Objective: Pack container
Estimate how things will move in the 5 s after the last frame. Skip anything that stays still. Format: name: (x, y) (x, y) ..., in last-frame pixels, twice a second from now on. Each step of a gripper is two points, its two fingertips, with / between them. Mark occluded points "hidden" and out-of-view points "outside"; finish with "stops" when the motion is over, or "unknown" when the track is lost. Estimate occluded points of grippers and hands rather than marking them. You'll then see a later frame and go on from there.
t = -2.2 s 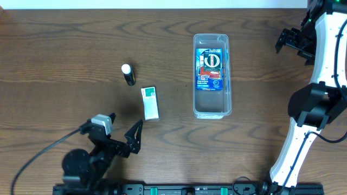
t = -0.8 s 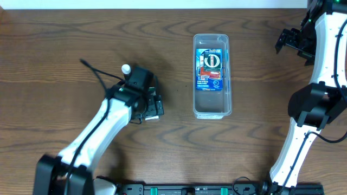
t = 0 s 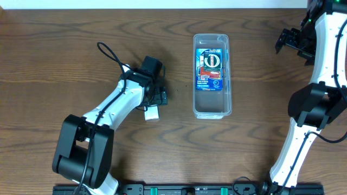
white and green box: (150, 103) (150, 103) (150, 103) (150, 103) (150, 103) (149, 103) (154, 96) (176, 90) (203, 84) (216, 84) (214, 90)
robot's left gripper: (136, 103)/(161, 99) (137, 105)/(161, 101) (137, 107)/(161, 104) (138, 108)/(162, 105) (140, 108)/(160, 105) (145, 107)/(155, 106) (145, 106)/(156, 104) (195, 84)/(208, 85) (211, 81)/(224, 83) (210, 85)/(222, 86) (209, 90)/(222, 90)

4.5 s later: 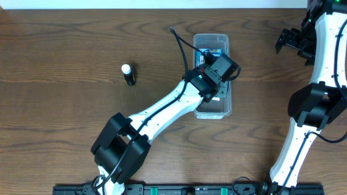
white and green box: (216, 84) (214, 90) (212, 95) (211, 98) stops
robot's left gripper: (210, 85)/(222, 86) (209, 90)/(222, 90) (212, 92)/(225, 92) (181, 72)/(199, 73) (125, 70)/(145, 66) (110, 72)/(129, 66) (114, 69)/(135, 64) (118, 76)/(137, 71) (118, 72)/(137, 68) (119, 76)/(138, 72) (121, 74)/(136, 70)

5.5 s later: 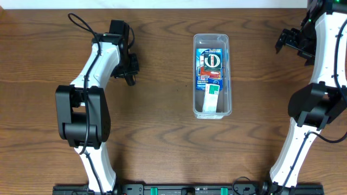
white and green box: (211, 98) (211, 98) (211, 98) (211, 98) (211, 98) (211, 98) (211, 98) (211, 98) (213, 98) (219, 99) (219, 99)
dark bottle with white cap: (128, 75) (130, 76) (138, 76) hidden (205, 82) (204, 85) (203, 89) (203, 90) (204, 92) (210, 94) (207, 94)
robot's left gripper: (124, 74)/(132, 72) (124, 77)/(131, 76) (146, 66)/(153, 66) (195, 66)/(204, 67) (203, 76)/(211, 77) (201, 82)/(209, 83) (201, 87)/(208, 87) (199, 89)/(206, 90) (203, 89)/(210, 90) (207, 92)/(214, 92) (203, 91)/(210, 92)

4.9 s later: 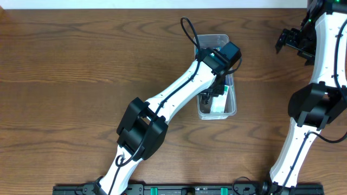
robot's left gripper: (203, 91)/(210, 92) (201, 90)/(208, 90) (199, 90)/(206, 91) (200, 92)/(207, 92) (200, 92)/(207, 92) (200, 91)/(208, 92) (199, 91)/(209, 92) (199, 91)/(208, 92) (195, 81)/(212, 83) (161, 97)/(185, 102) (123, 120)/(157, 130)

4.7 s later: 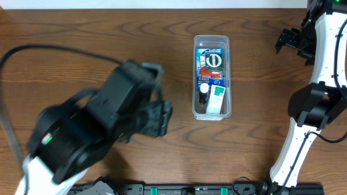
robot's left gripper: (146, 105)/(171, 111) (113, 134)/(148, 144) (117, 130)/(150, 144) (136, 112)/(163, 129) (117, 120)/(144, 132) (106, 111)/(136, 121) (104, 112)/(134, 120) (94, 104)/(126, 111) (99, 103)/(129, 109) (102, 106)/(131, 112) (100, 107)/(129, 112)

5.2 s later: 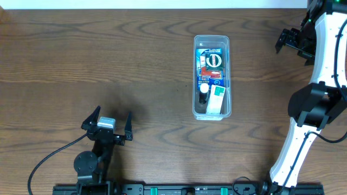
robot's right gripper: (279, 52)/(304, 64) (279, 52)/(304, 64) (279, 52)/(304, 64) (275, 37)/(307, 48) (267, 76)/(305, 81) (265, 96)/(297, 97) (255, 102)/(284, 100) (252, 107)/(280, 105) stops

